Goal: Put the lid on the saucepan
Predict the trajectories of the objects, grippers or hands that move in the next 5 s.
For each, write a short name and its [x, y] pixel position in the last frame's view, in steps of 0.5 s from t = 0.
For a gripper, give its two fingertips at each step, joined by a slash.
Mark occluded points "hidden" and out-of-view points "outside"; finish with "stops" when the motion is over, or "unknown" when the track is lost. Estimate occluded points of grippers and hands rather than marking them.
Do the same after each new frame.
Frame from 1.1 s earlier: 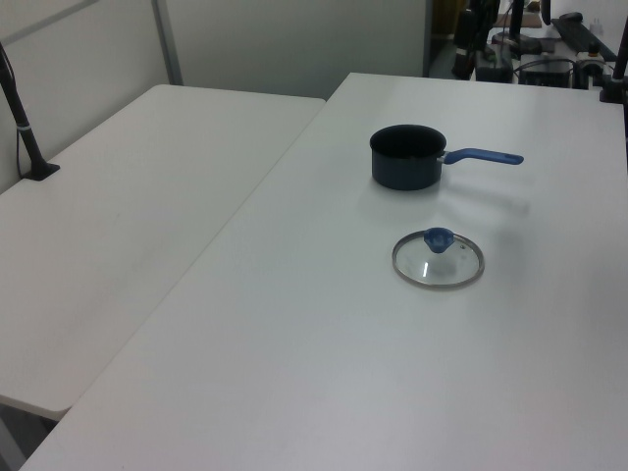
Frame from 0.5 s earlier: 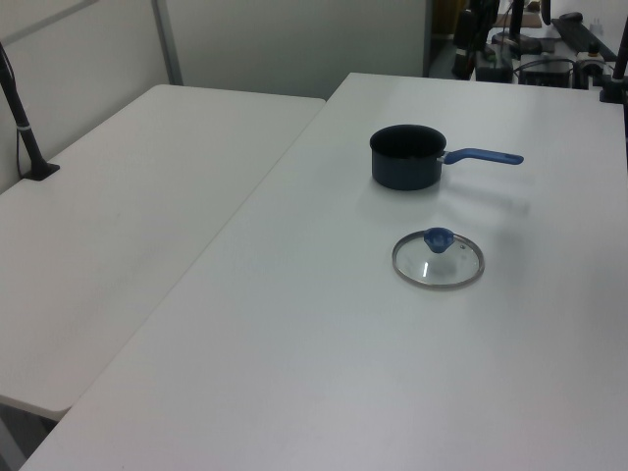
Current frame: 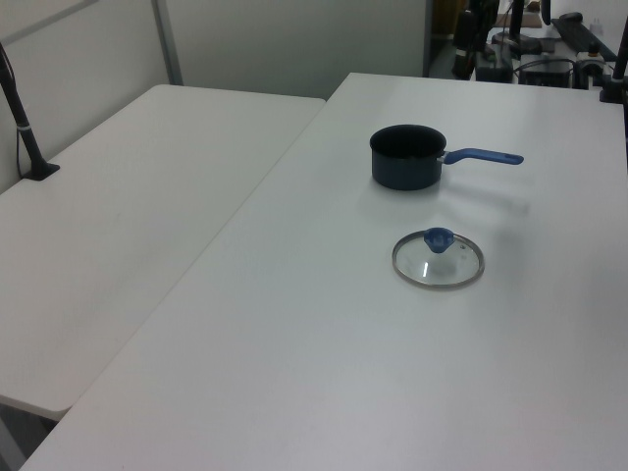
glass lid with blue knob: [439, 257] [439, 257] [439, 257] [439, 257] [439, 257] [435, 240] [434, 169] [433, 96] [420, 116] [414, 132] [414, 136]
gripper: [477, 52]/[460, 69] [475, 68]/[472, 88] [473, 129]/[478, 151] [454, 195]/[454, 221] [443, 232]/[441, 262] [440, 230]/[437, 248] [440, 162]/[434, 173] [443, 87]/[436, 95] [428, 113]/[420, 121] [421, 130]/[412, 138] [423, 126]/[408, 139]

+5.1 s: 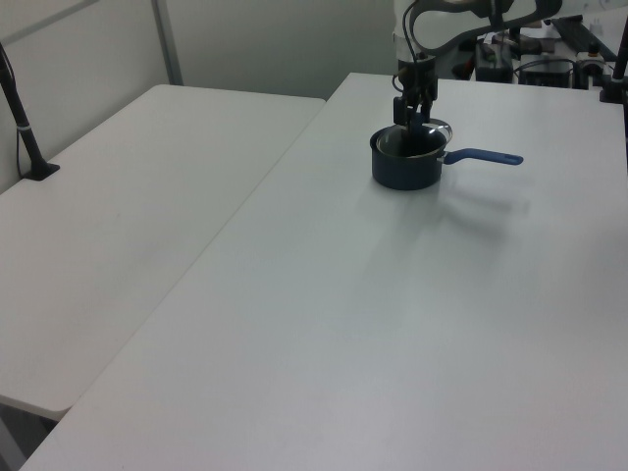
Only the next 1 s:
gripper: [424, 124]/[407, 139] [427, 88]/[403, 103] [481, 31]/[455, 45]

